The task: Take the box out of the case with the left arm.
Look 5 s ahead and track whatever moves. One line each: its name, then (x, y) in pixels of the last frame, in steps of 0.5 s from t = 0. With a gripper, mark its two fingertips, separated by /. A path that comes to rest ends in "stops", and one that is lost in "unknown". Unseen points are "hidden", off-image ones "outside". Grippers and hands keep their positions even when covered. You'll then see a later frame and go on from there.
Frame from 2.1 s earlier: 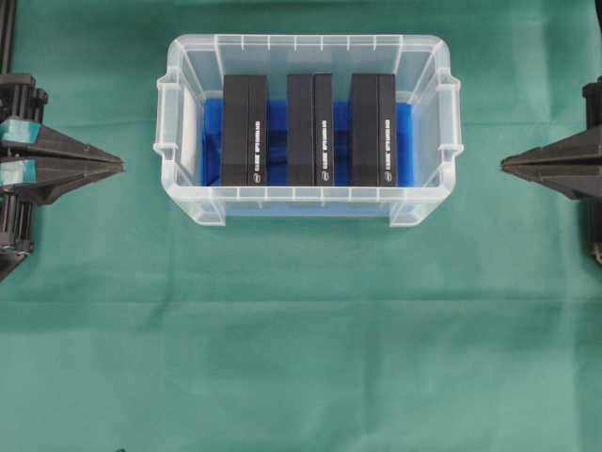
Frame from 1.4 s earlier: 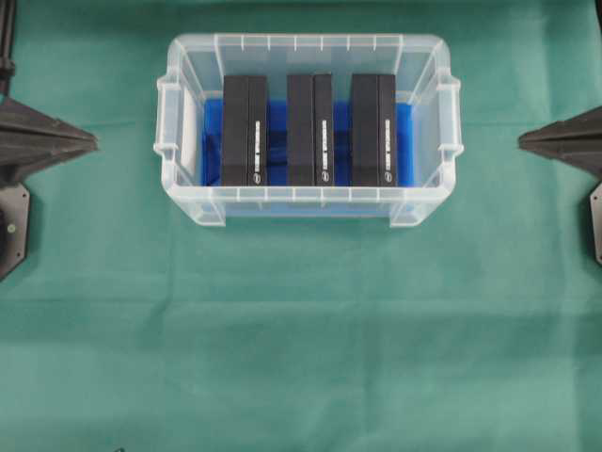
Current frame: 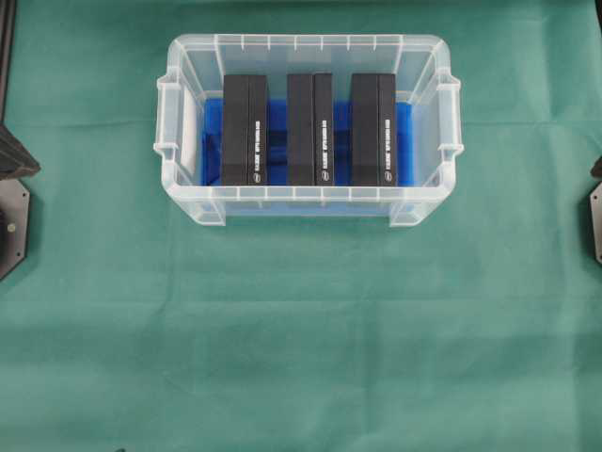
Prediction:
robot's left gripper: (34, 159)/(34, 160) (10, 164)/(11, 165) outside outside outside outside/(21, 99) outside/(29, 106) outside/(29, 104) outside/(45, 103) (64, 81)/(139, 91) (185, 80)/(262, 90)

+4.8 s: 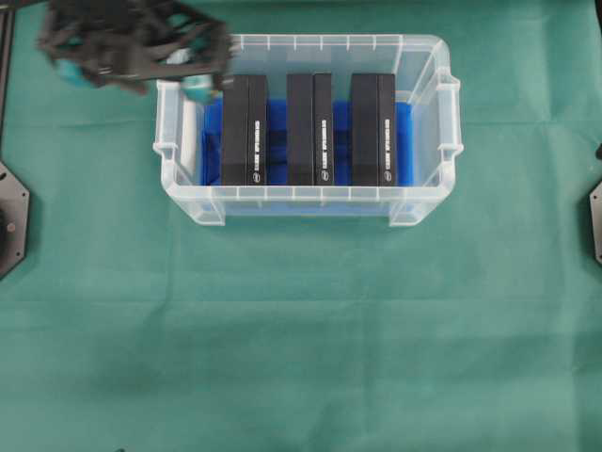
robot's left gripper: (141, 76)/(217, 87) (261, 92)/(337, 101) (280, 95)/(355, 105) (279, 98)/(353, 108) (283, 98)/(356, 106) (281, 97)/(353, 104) (281, 95)/(353, 102) (281, 107)/(349, 112) (281, 114)/(347, 118) (280, 119)/(345, 122) (280, 129)/(342, 131)

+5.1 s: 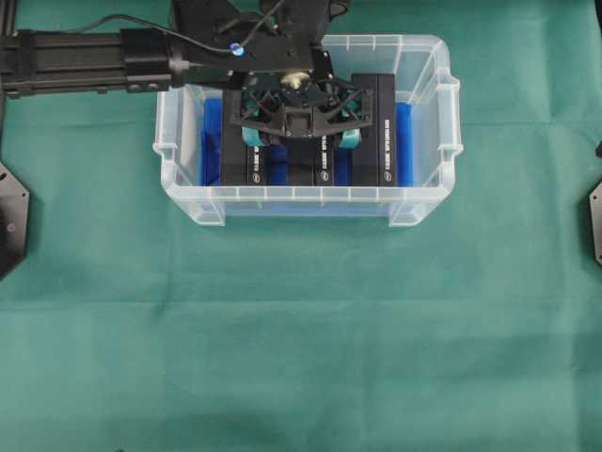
black camera box: (310, 132) (310, 132) (318, 130) (311, 123) (313, 102) (310, 94) (310, 95) (310, 95) (310, 99) (308, 146) (301, 246)
robot's left gripper: (281, 132)/(344, 134) (297, 136)/(337, 137) (305, 135)/(343, 136) (295, 118)/(337, 120) (296, 80)/(345, 80) (291, 73)/(341, 73) (291, 73)/(341, 74) (291, 73)/(341, 73) (291, 73)/(341, 73) (291, 121)/(344, 122) (285, 247)/(340, 249)

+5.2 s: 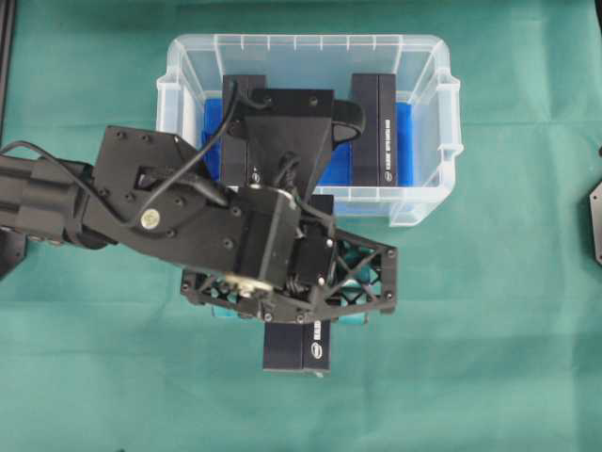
black camera box: (298, 284) (291, 281) (291, 285) (291, 289) (295, 290) (301, 294) stops
robot's left gripper: (278, 279)/(334, 282) (270, 277)/(323, 279) (279, 289)/(324, 289) (279, 293)/(320, 293) (282, 289)/(322, 289) (276, 293)/(337, 293) (275, 292)/(335, 292) (281, 285)/(348, 284) (272, 268)/(346, 268) (270, 267)/(344, 267) (198, 272)/(272, 276)

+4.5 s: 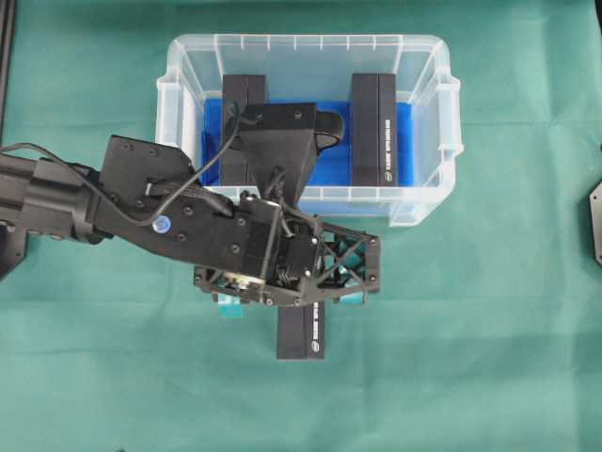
robot's left gripper: (270, 267)/(344, 267) (197, 272)/(271, 277) (73, 266)/(146, 270) (22, 256)/(91, 261) (25, 229)/(92, 233) (21, 152)/(89, 155) (16, 122)/(84, 124) (15, 123)/(83, 125) (15, 123)/(83, 125) (37, 120)/(106, 122) (151, 105)/(220, 109)

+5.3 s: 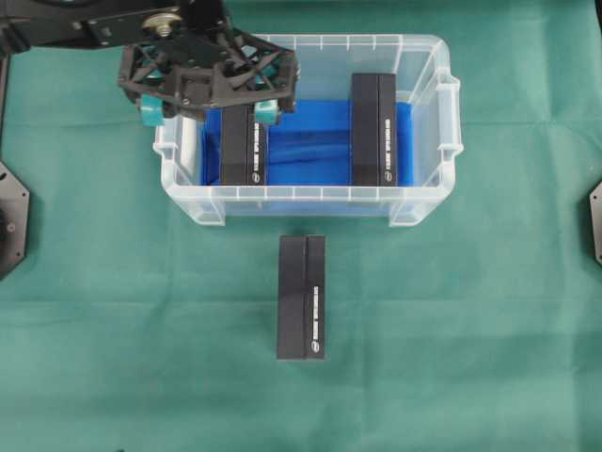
black camera box: (245, 132) (245, 132) (245, 132) (245, 132) (245, 132) (245, 132) (245, 132) (244, 132) (243, 131) (241, 124) (228, 102)
robot's left gripper: (200, 103)/(269, 108) (205, 104)/(274, 109) (203, 107)/(272, 112) (202, 115)/(269, 120) (208, 125)/(270, 129) (220, 134)/(279, 140) (224, 134)/(282, 139) (235, 134)/(274, 136) (235, 134)/(274, 136) (226, 119)/(268, 121) (203, 79)/(252, 80)

